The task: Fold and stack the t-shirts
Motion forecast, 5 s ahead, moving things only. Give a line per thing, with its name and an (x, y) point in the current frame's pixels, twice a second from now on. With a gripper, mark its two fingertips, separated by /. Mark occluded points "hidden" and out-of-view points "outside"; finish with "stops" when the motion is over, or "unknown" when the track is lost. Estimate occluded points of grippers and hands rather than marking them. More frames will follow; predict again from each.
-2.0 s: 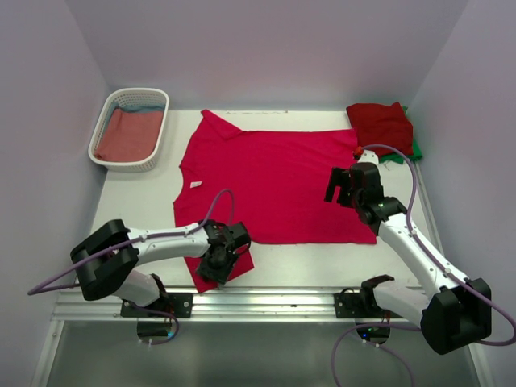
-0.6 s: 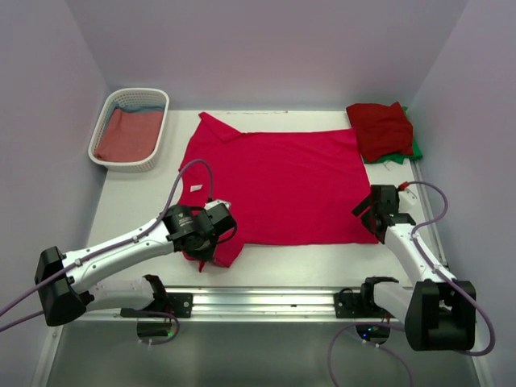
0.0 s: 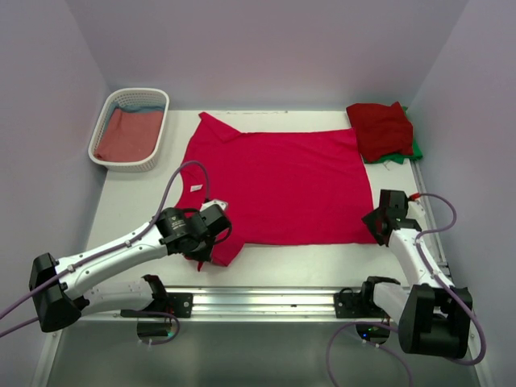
crimson t-shirt: (269, 189) (269, 189) (269, 189) (269, 189) (270, 186) (271, 179) (272, 174) stops
robot's left gripper: (203, 256)/(203, 256) (202, 253)/(202, 253) (201, 253)/(201, 253) (199, 250)/(199, 250) (196, 224)/(196, 224) (191, 209)/(191, 209) (197, 189)/(197, 189) (197, 179)/(197, 179) (195, 178)/(195, 178) (182, 175)/(210, 176) (209, 189)/(209, 189)
robot's right gripper: (368, 222)/(376, 234) (370, 231)/(377, 241) (374, 238)/(377, 242) (374, 237)/(374, 237) (372, 226)/(372, 226) (374, 206)/(374, 206) (375, 193)/(375, 193) (373, 186)/(373, 186) (373, 179)/(373, 179) (367, 168)/(381, 185) (368, 180)/(368, 180)

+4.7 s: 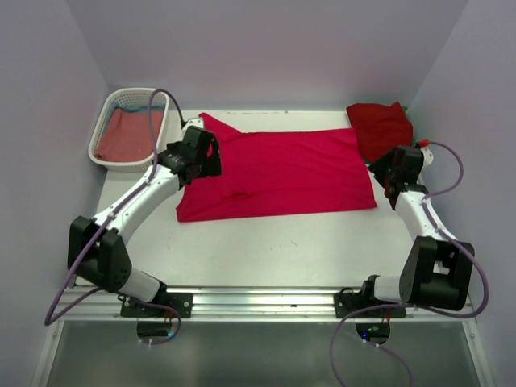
crimson t-shirt: (272, 173) (272, 173) (272, 173) (272, 175) (265, 192) (260, 208) stops
robot's left gripper: (184, 171)/(213, 169) (216, 202)/(216, 202) (218, 200)/(218, 200) (216, 206)/(216, 206) (210, 228)/(210, 228) (202, 248)/(203, 248) (193, 165)/(213, 157) (183, 159)/(196, 150) (180, 154)/(189, 146) (176, 152)/(185, 144) (198, 192)/(210, 186)
robot's right gripper: (373, 166)/(381, 175) (354, 193)/(354, 193) (345, 199)/(345, 199) (343, 203)/(343, 203) (338, 222)/(338, 222) (338, 235)/(338, 235) (322, 179)/(343, 182) (316, 161)/(338, 163) (318, 167)/(338, 169) (319, 174)/(339, 176) (321, 182)/(341, 183)

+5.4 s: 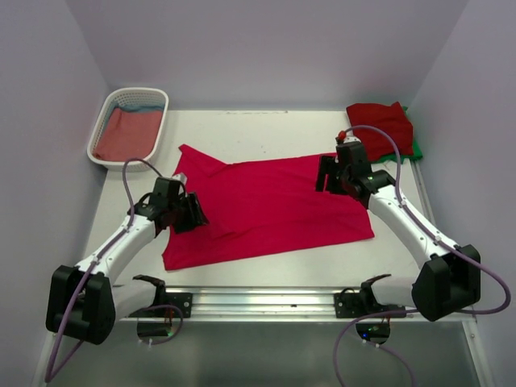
robot's left gripper: (195, 227)/(208, 222) (207, 238)/(220, 236) (210, 234)/(217, 232) (213, 232)/(213, 232) (209, 231)/(215, 230) (210, 236)/(216, 235) (216, 235)/(216, 235) (218, 226)/(218, 226) (225, 211)/(225, 211) (214, 196)/(239, 196) (189, 159)/(208, 151)

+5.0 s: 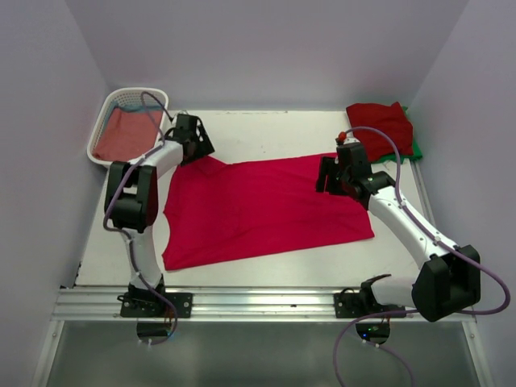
robot's left gripper: (190, 160)/(209, 152) (178, 154)/(194, 145) (180, 151)/(188, 146) (183, 149)/(186, 146) (183, 150)/(185, 149) (185, 149)/(185, 149) (184, 144)/(185, 144) (183, 145)/(185, 144) (178, 149)/(181, 147) (181, 146)/(184, 144) (183, 145)/(183, 145)

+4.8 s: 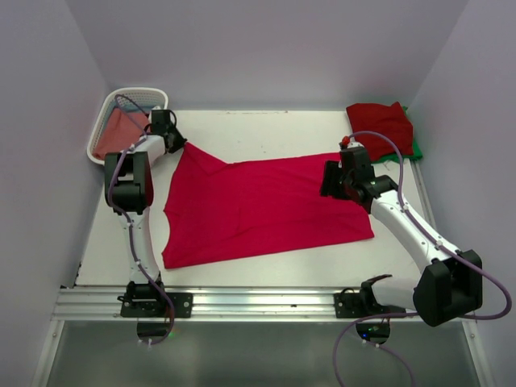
robot's left gripper: (183, 145)/(183, 145) (186, 141)/(186, 141) (188, 158)/(188, 158) (184, 163)/(184, 163) (187, 171)/(187, 171) (188, 175)/(188, 175) (188, 176)/(188, 176) (188, 177)/(188, 177) (188, 177)/(188, 177) stops
robot's right gripper: (321, 190)/(338, 191) (322, 189)/(339, 191) (324, 186)/(345, 190) (340, 155)/(359, 164) (336, 154)/(350, 160) (339, 149)/(349, 153) (345, 153)/(346, 153) (341, 151)/(349, 155) (341, 156)/(347, 158) (344, 154)/(344, 154) (350, 152)/(350, 152)

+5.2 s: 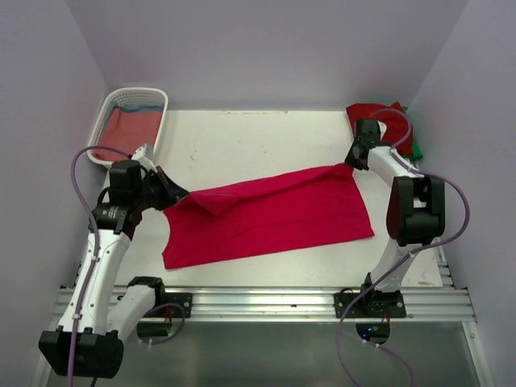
crimson t-shirt: (267, 217) (267, 221) (266, 223) (266, 223) (266, 223) (266, 222) (266, 214) (264, 199) (263, 193) stops
robot's left gripper: (187, 192)/(187, 192) (181, 222)/(181, 222) (174, 219)/(174, 219) (174, 229)/(174, 229) (173, 214)/(181, 210) (190, 218)/(190, 218) (193, 213)/(193, 213) (191, 196)/(191, 196) (190, 176)/(190, 176) (192, 186)/(192, 186) (196, 190)/(196, 190)
robot's right gripper: (354, 164)/(354, 164) (361, 179)/(361, 179) (361, 190)/(361, 190) (356, 193)/(365, 196) (356, 180)/(357, 181) (343, 189)/(343, 189) (341, 187)/(341, 187) (336, 167)/(336, 167) (282, 142)/(294, 141) (225, 200)/(233, 196) (216, 207)/(220, 205)

